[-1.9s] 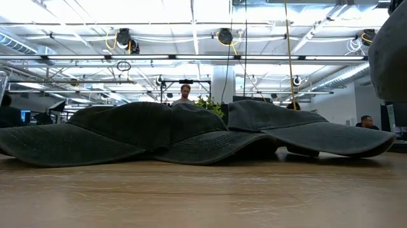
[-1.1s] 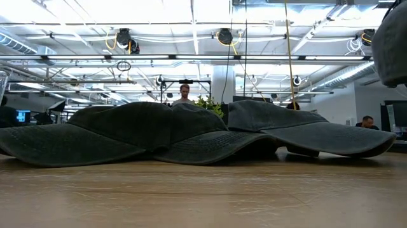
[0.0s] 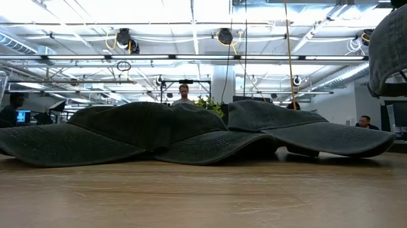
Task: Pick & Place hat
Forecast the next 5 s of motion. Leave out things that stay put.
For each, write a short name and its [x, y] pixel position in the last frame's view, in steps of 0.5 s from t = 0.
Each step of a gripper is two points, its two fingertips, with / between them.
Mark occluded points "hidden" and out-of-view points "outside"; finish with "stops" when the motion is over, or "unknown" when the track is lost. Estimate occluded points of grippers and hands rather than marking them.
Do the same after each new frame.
robot's right gripper: outside [377, 31]/[377, 31] outside outside outside outside outside outside outside outside outside

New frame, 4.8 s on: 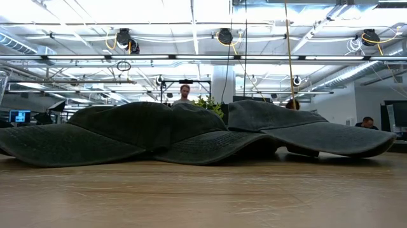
grey baseball cap: [304, 129] [304, 129] [304, 129] [304, 129] [323, 135] [329, 133] [330, 133] [331, 134] [319, 94] [359, 36] hidden
robot's right gripper: outside outside [272, 67]/[264, 74] [253, 92]/[242, 104] [285, 77]/[268, 103] [270, 52]/[259, 68] [292, 114]/[277, 124] [286, 108]/[284, 109] [282, 44]/[282, 44] outside outside

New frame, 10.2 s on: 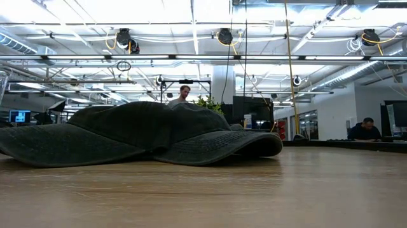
robot's left gripper: outside outside outside outside outside outside outside outside outside [113, 102]/[119, 100] [104, 138]/[122, 128]

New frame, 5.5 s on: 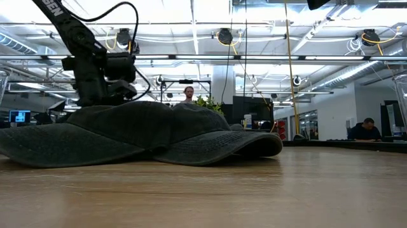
dark green baseball cap: [90, 134] [97, 136] [97, 136] [97, 136] [97, 136] [97, 136] [98, 136] [99, 136] [102, 137] [99, 137] [90, 136]
dark green baseball cap: [211, 136] [225, 137] [225, 137] [225, 137] [225, 137] [227, 137] [229, 137] [231, 137] [245, 138] [247, 138] [241, 135]
grey baseball cap: hidden hidden hidden hidden hidden hidden hidden [183, 125] [205, 120] [218, 98] [212, 64]
dark grey baseball cap: [237, 136] [245, 136] [245, 136] [245, 136] [245, 136] [250, 136] [255, 136] [260, 136] [289, 137] [298, 138] [299, 138]
robot's left gripper: [98, 147]/[117, 136] [175, 94]/[181, 69] [148, 121]/[162, 102] [119, 113]/[135, 99] [125, 141]/[141, 126] [159, 118]/[168, 96] [153, 128]/[165, 110] [159, 144]/[171, 126] [205, 104]/[209, 80] [215, 104]/[221, 88] [222, 59]/[222, 59]

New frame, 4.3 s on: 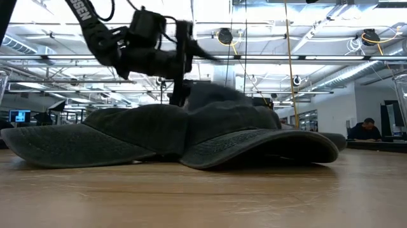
dark green baseball cap: [102, 137] [93, 136] [84, 136] [78, 136] stops
dark green baseball cap: [250, 139] [243, 136] [242, 137] [256, 146] stops
grey baseball cap: [220, 111] [214, 78] [212, 48] [221, 36] [226, 26] [231, 21] [233, 22] [251, 21] [246, 27] [240, 38] [234, 51]
robot's left gripper: [219, 87]/[223, 61] [221, 90]/[222, 89] [206, 4]/[206, 4] outside outside outside outside outside outside outside [201, 13]/outside
robot's right gripper: outside outside outside [270, 19]/[261, 15] [261, 42]/[259, 27] [252, 28]/[255, 16] [267, 6]/[267, 6] [279, 7]/[279, 7] [268, 14]/[268, 14] [276, 13]/[276, 13] [269, 32]/[269, 32]

